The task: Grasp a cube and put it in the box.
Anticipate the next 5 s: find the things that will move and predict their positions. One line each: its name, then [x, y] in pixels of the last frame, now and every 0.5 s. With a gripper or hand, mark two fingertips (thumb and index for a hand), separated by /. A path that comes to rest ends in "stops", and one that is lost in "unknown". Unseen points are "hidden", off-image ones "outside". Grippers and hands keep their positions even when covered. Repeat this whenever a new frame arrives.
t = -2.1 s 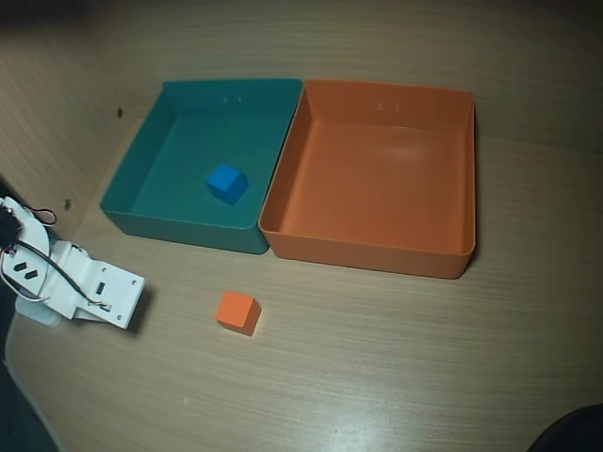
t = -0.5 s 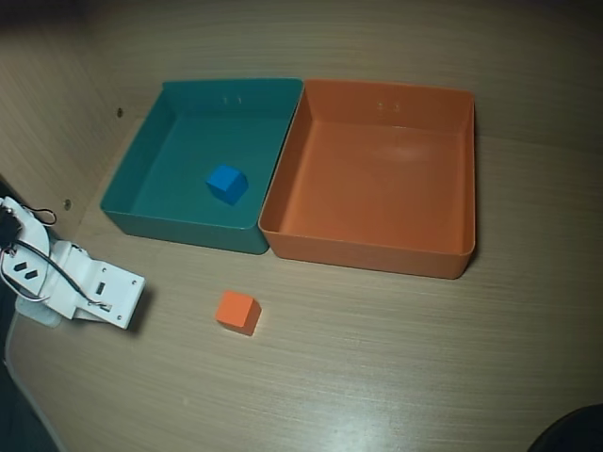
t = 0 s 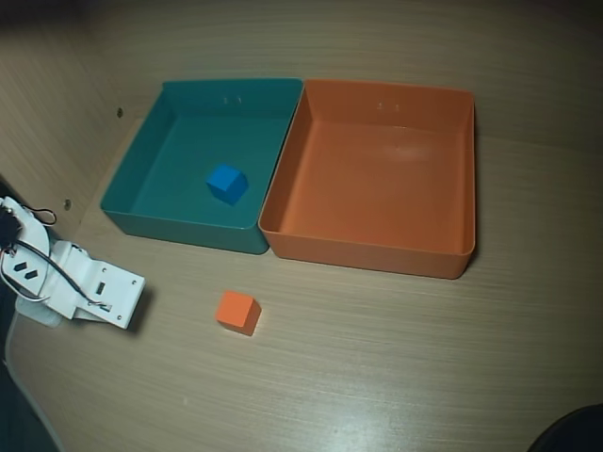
gripper: [119, 325]/[119, 325] [119, 325]/[119, 325] [119, 324]/[119, 324] [108, 313]/[108, 313] [108, 284]/[108, 284] [147, 287]/[147, 287] [194, 298]/[194, 298] [218, 316]/[218, 316] [222, 314]/[222, 314] stops

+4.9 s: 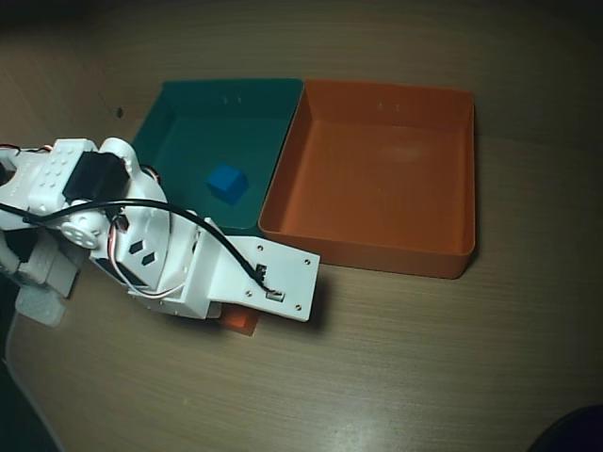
orange cube: [238, 313] [238, 313] [238, 313] hidden hidden hidden hidden [254, 282] [278, 216] [326, 152] [347, 177]
gripper: [223, 312]/[223, 312] [222, 318]/[244, 261] [228, 316]/[256, 242] [244, 337]/[271, 266] [244, 338]/[270, 270] [246, 340]/[257, 312] [248, 339]/[260, 310] [258, 311]/[272, 274] [285, 220]/[294, 180] [345, 166]/[343, 133] [365, 185]/[360, 158]

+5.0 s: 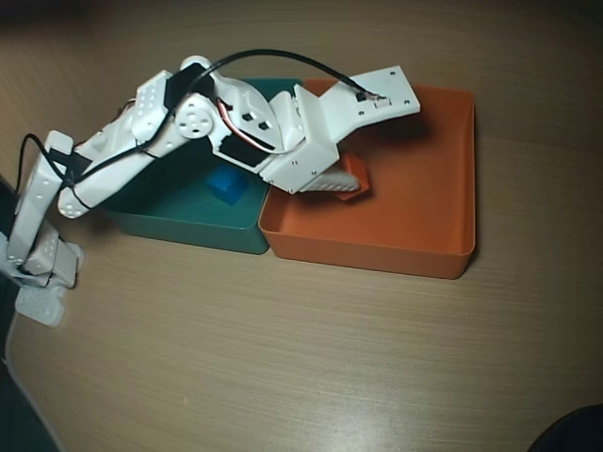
orange cube: [347, 177] [348, 187] [355, 190] [355, 190] [355, 190] [355, 190] [355, 190] [355, 190] [355, 190] [355, 190] [345, 207]
gripper: [365, 185]/[360, 158] [365, 193]/[359, 166] [360, 190]/[348, 130] [364, 193]/[355, 149] [363, 192]/[363, 192] [344, 194]/[344, 194] [182, 316]/[182, 316] [117, 318]/[117, 318] [126, 326]/[126, 326] [121, 320]/[121, 320] [121, 320]/[121, 320]

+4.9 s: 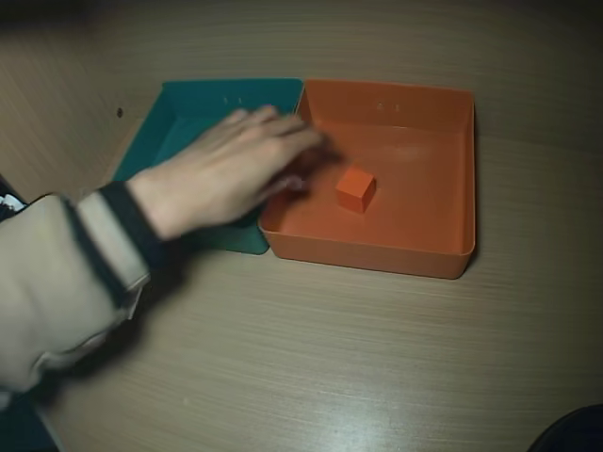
orange cube: [355, 190] [305, 274] [264, 340] [263, 331] [263, 331] [263, 331] [263, 331] [263, 331] [263, 331] [263, 331] hidden
human hand: [303, 185]/[339, 157] [282, 282]/[315, 252] [264, 361]/[289, 320] [258, 364]/[266, 283] outside outside outside outside outside outside outside
gripper: [121, 320]/[121, 320] [121, 320]/[121, 320] [121, 320]/[121, 320] [121, 320]/[121, 320] [121, 320]/[121, 320] [121, 320]/[121, 320] [98, 292]/[98, 292] [115, 290]/[115, 290] [187, 314]/[187, 314] [243, 341]/[252, 320] [255, 352]/[282, 290]

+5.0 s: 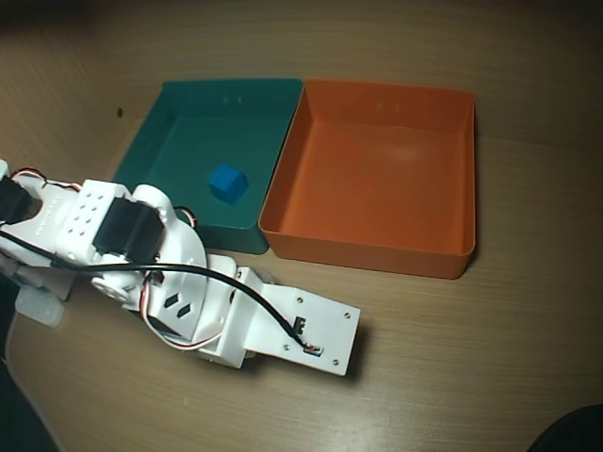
orange cube: hidden hidden hidden hidden [251, 295] [280, 223] [301, 198] [319, 190] [336, 181] [339, 184] [343, 186]
gripper: [255, 352]/[282, 290] [260, 351]/[284, 292] [261, 353]/[273, 324] [261, 353]/[273, 324] [253, 325]/[269, 287] [282, 246]/[291, 206] [309, 188]/[310, 155] [351, 179]/[347, 151] [345, 193]/[340, 168] [344, 190]/[333, 138] [345, 192]/[333, 138]

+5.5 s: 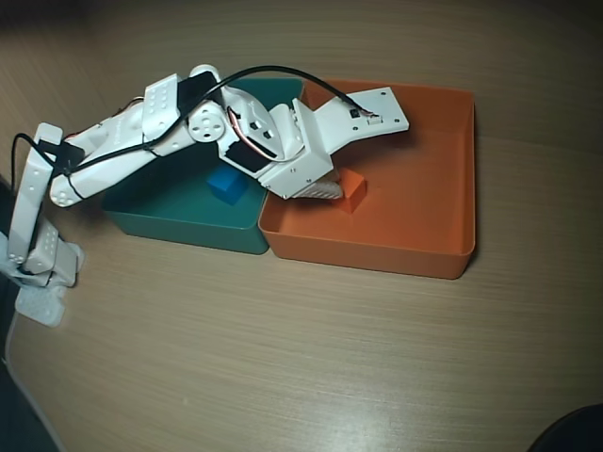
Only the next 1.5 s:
gripper: [347, 194]/[344, 179] [346, 187]/[346, 187] [281, 207]/[281, 207] [160, 302]/[160, 302]

